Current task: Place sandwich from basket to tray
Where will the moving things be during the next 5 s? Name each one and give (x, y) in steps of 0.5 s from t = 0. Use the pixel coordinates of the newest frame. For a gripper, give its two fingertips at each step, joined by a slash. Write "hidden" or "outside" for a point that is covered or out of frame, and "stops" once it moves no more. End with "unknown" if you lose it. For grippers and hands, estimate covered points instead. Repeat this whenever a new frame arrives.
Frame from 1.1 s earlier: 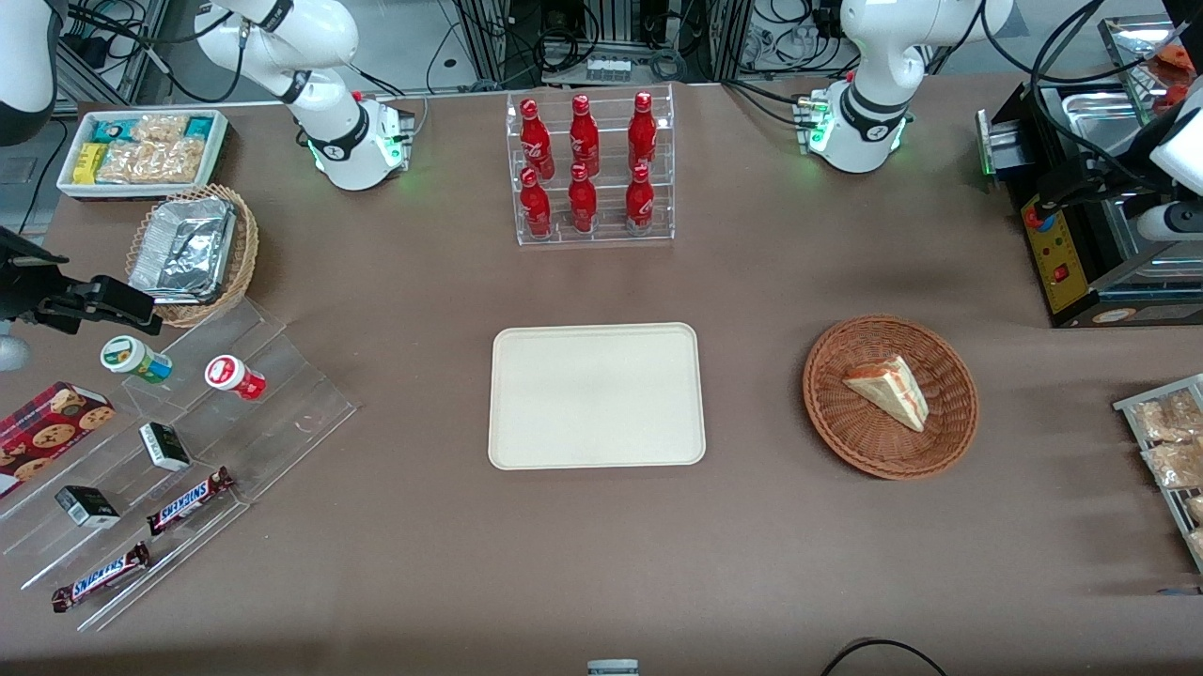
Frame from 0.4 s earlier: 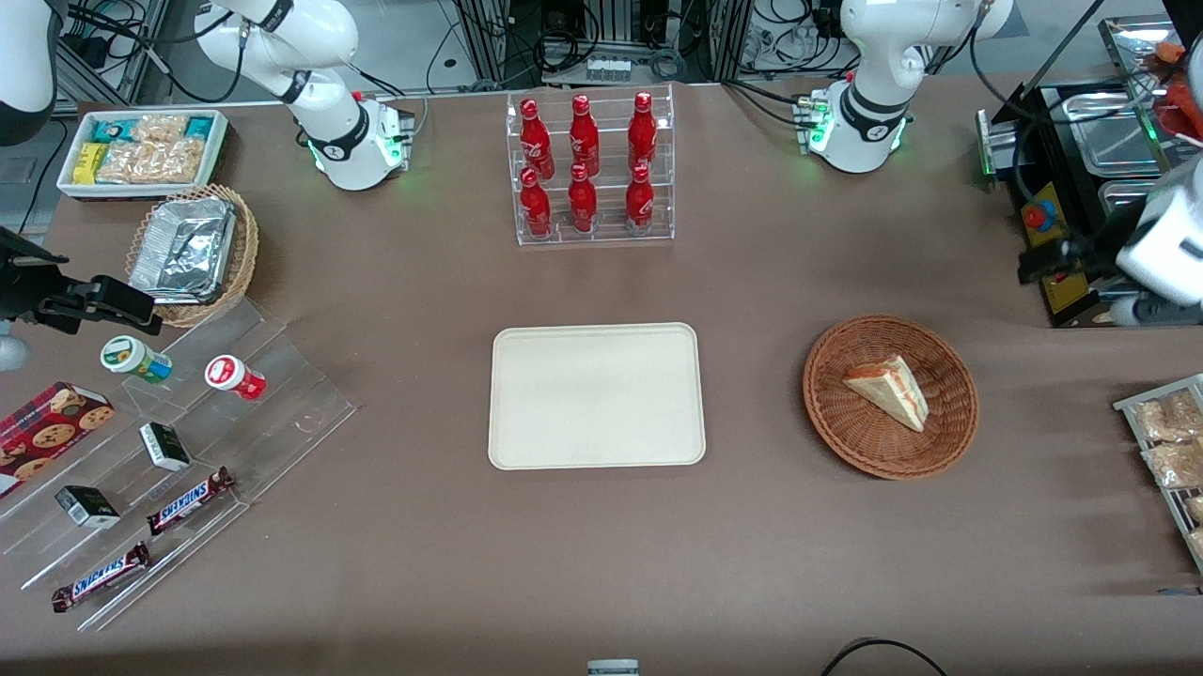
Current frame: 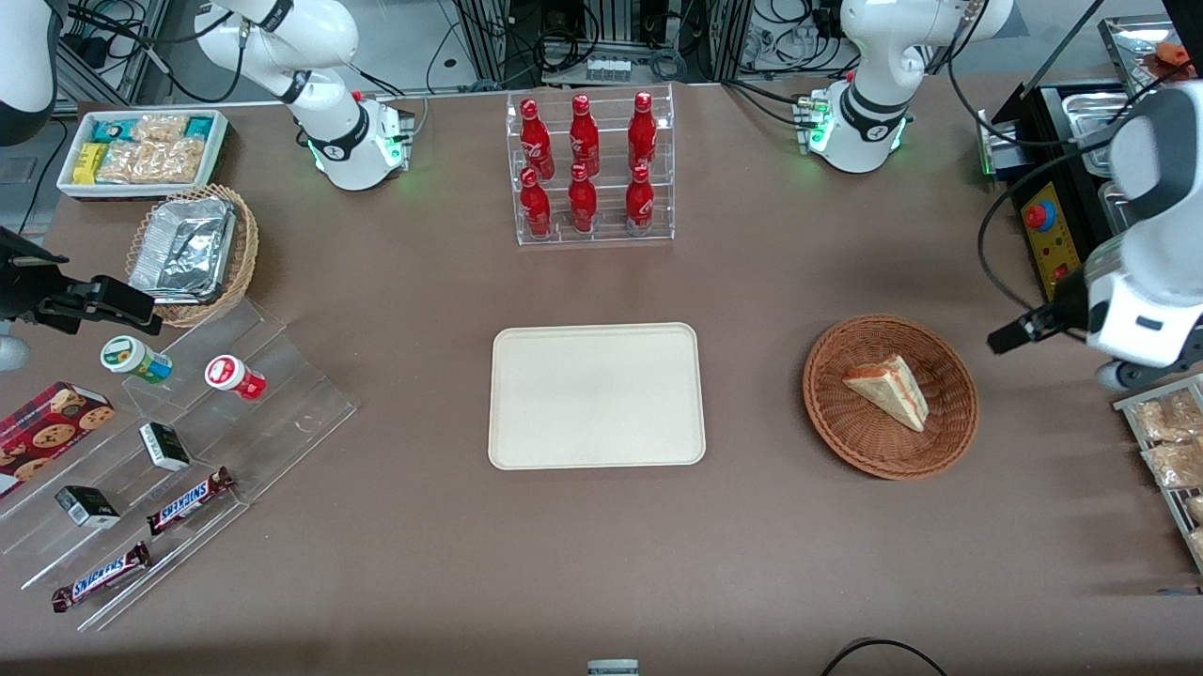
triangular sandwich: (891, 391) (891, 391) (891, 391) (891, 391) (894, 388) (897, 378) (786, 364) (682, 389) (616, 391) (598, 392) (594, 392)
gripper: (994, 347)/(1052, 320) (934, 379)/(969, 343) (911, 381)/(941, 344) (886, 395)/(915, 359) (885, 395)/(900, 376) (898, 371)/(908, 361) (784, 346)/(793, 342) (671, 357)/(680, 355) (609, 363)/(617, 362) (593, 375)/(601, 374) (585, 379)/(604, 379)

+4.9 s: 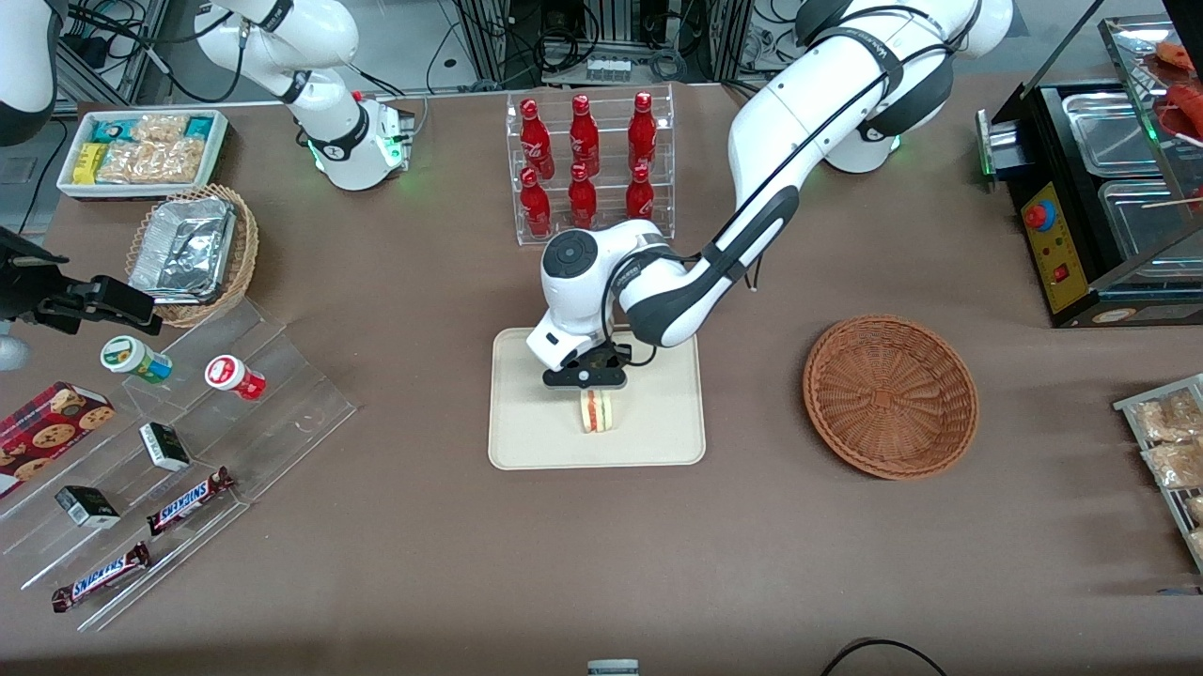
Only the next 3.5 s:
gripper: (590, 378)/(600, 377) (572, 383)/(617, 381) (600, 378)/(657, 366) (715, 365)/(776, 335) (827, 352)/(892, 319) (945, 315)/(1018, 289) (1010, 269)/(1091, 253) (1041, 228)/(1124, 217)

